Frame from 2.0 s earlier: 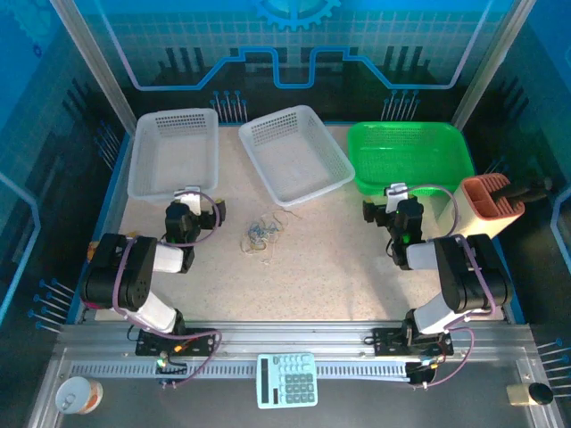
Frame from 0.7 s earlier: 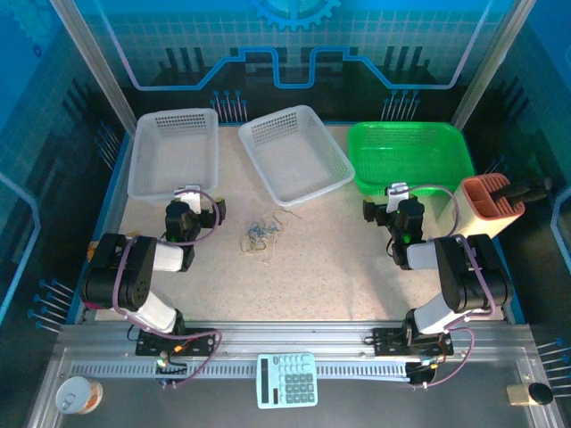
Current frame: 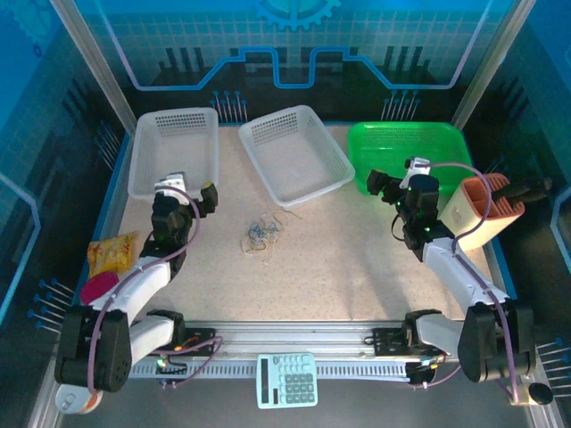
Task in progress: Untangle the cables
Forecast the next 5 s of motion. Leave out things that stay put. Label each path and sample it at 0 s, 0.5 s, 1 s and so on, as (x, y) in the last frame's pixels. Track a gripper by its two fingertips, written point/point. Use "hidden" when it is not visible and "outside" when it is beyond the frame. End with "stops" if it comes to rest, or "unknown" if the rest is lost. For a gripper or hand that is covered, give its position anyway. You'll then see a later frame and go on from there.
thin blue cable: (260, 232) (260, 232) (260, 232) (260, 232) (260, 232) (261, 232) (266, 234) (282, 238) (283, 242) stops
thin yellow cable: (268, 230) (268, 230) (268, 230) (268, 230) (268, 230) (268, 230) (271, 230) (283, 233) (284, 236) stops
thin white cable: (262, 240) (262, 240) (262, 240) (262, 240) (262, 240) (262, 240) (266, 241) (279, 244) (280, 249) stops
robot's left gripper: (176, 187)/(208, 184) (182, 188)/(214, 183) (208, 197)/(239, 193) (210, 204)/(240, 200) (217, 214)/(247, 210) (231, 227)/(260, 226) (244, 227)/(273, 230) (273, 240)/(301, 249) (251, 225)/(282, 229) (240, 223)/(271, 223) (241, 226)/(271, 225)
robot's right gripper: (377, 172)/(407, 179) (343, 187)/(361, 194) (303, 195)/(321, 201) (281, 192)/(300, 200) (282, 205)/(305, 205) (326, 207)/(359, 207) (329, 227)/(360, 227) (317, 226)/(346, 225) (309, 214)/(330, 215) (307, 213)/(319, 216) (302, 209)/(313, 213)

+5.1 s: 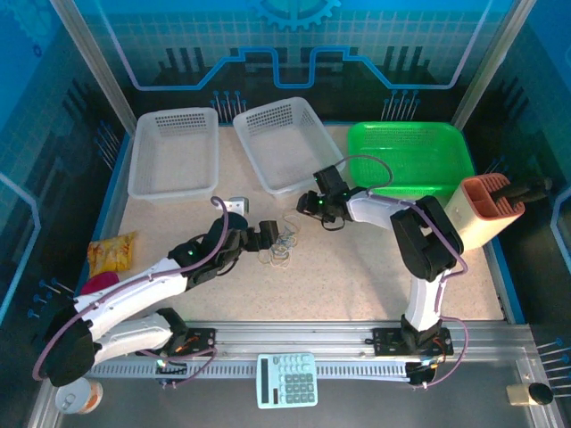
robot's left gripper: (241, 225)/(272, 224) (242, 225)/(272, 223) (242, 225)/(272, 223) (255, 220)/(286, 223) (265, 226)/(295, 233) (275, 246)/(303, 257) (258, 221)/(289, 226) (237, 220)/(269, 218) stops
robot's right gripper: (301, 208)/(312, 212) (305, 210)/(306, 210) (315, 193)/(316, 194) (308, 201)/(325, 205) (313, 205)/(337, 209) (312, 209)/(334, 213) (305, 205)/(324, 209) (299, 209)/(316, 211) (297, 206)/(313, 208) (299, 204)/(307, 205) (303, 209)/(303, 209)

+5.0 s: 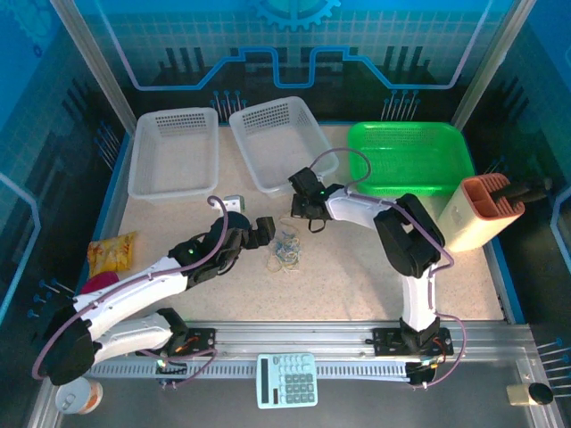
thin blue cable: (287, 251) (287, 251) (287, 251) (287, 251) (289, 247) (295, 239) (298, 234) (301, 230) stops
thin yellow cable: (284, 243) (284, 243) (284, 243) (284, 243) (288, 242) (295, 241) (298, 237) (300, 234) (301, 234) (303, 237) (302, 240)
thin white cable: (286, 254) (286, 254) (286, 254) (286, 254) (290, 253) (297, 250) (299, 245) (300, 241) (300, 242) (302, 245) (301, 249)
robot's left gripper: (236, 224)/(267, 220) (236, 228)/(267, 225) (238, 234)/(268, 229) (238, 234)/(268, 228) (238, 234)/(268, 228) (242, 234)/(270, 226) (258, 225)/(283, 218) (266, 225)/(286, 224) (277, 224)/(292, 226) (289, 218)/(297, 220) (296, 219)/(297, 219)
robot's right gripper: (303, 209)/(304, 209) (294, 198)/(307, 199) (293, 245)/(308, 244) (289, 246)/(301, 245) (296, 241)/(297, 241) (297, 220)/(297, 220) (303, 218)/(304, 218) (304, 204)/(305, 203) (305, 204)/(306, 204) (306, 208)/(306, 208) (303, 210)/(316, 206)

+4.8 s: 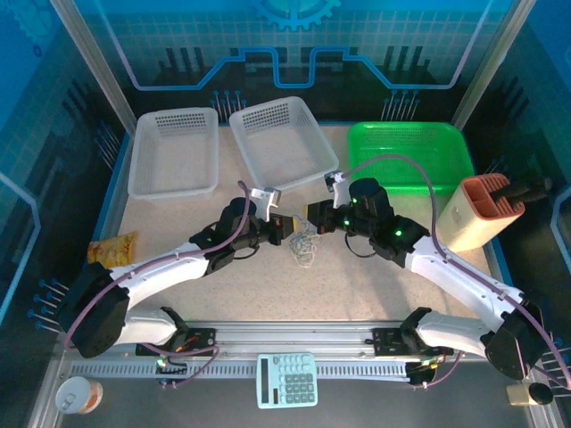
thin blue cable: (304, 234) (305, 225) (313, 224) (308, 223) (303, 223) (302, 223) (302, 222) (301, 220) (304, 210) (305, 207) (324, 188)
thin yellow cable: (303, 240) (298, 241) (306, 244) (306, 247) (305, 250) (305, 251) (305, 251) (305, 250) (310, 243) (314, 244) (318, 245)
robot's left gripper: (295, 220)/(295, 220) (303, 202)/(303, 202) (310, 201)/(311, 201) (312, 186)/(312, 186) (302, 187)/(302, 187) (298, 191)/(298, 191) (298, 189)/(298, 189) (295, 189)/(295, 189) (288, 193)/(289, 192) (259, 208)/(280, 202) (240, 228)/(264, 226)
robot's right gripper: (306, 208)/(307, 208) (310, 234)/(330, 227) (305, 236)/(319, 231) (312, 244)/(322, 243) (309, 239)/(329, 235) (315, 227)/(328, 223) (301, 232)/(311, 228) (300, 225)/(302, 225) (304, 209)/(304, 209) (307, 207)/(307, 207) (310, 206)/(311, 206)

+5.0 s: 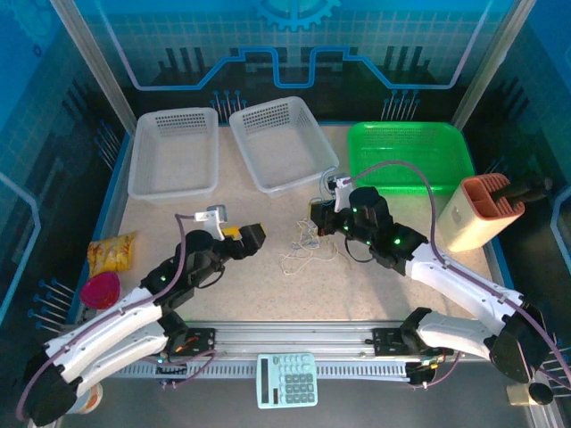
thin blue cable: (324, 188) (324, 190) (325, 192) (318, 202) (327, 200) (325, 200) (324, 201) (323, 202) (322, 202) (321, 202) (320, 193)
robot's left gripper: (238, 228)/(262, 225) (276, 224)/(299, 230) (303, 225)/(312, 229) (301, 238)/(307, 241) (294, 225)/(309, 232) (289, 213)/(304, 219) (309, 207)/(318, 211) (316, 202)/(324, 205) (321, 199)/(326, 201) (324, 198)/(324, 198) (314, 185)/(314, 185)
robot's right gripper: (311, 206)/(311, 206) (309, 210)/(309, 209) (305, 209)/(305, 209) (312, 177)/(312, 177) (318, 173)/(319, 173) (317, 177)/(317, 177) (315, 177)/(316, 177) (314, 177)/(315, 177) (314, 178)/(315, 178) (314, 179)/(316, 179) (327, 206)/(341, 202)

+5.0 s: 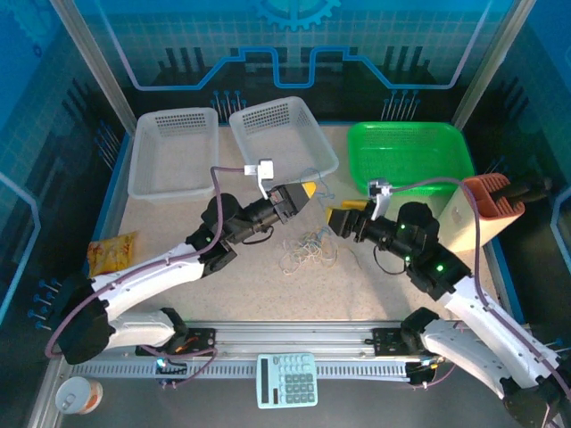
thin blue cable: (320, 193) (321, 187) (321, 180) (321, 170) (318, 158) (307, 141) (296, 123) (291, 124) (293, 148) (292, 166) (291, 165)
robot's left gripper: (315, 185)/(315, 185) (319, 179)/(320, 179) (320, 156)/(320, 156) (309, 155)/(309, 155) (297, 160)/(297, 160) (293, 162)/(293, 162) (281, 127)/(282, 127) (283, 87)/(283, 87) (287, 106)/(288, 106) (272, 129)/(293, 122) (273, 134)/(294, 131)
robot's right gripper: (327, 208)/(342, 204) (316, 221)/(335, 218) (319, 218)/(319, 218) (316, 199)/(317, 199) (308, 176)/(309, 176) (317, 236)/(318, 236) (317, 163)/(317, 163) (286, 148)/(297, 149) (303, 165)/(323, 166) (319, 188)/(341, 187) (325, 204)/(348, 203)

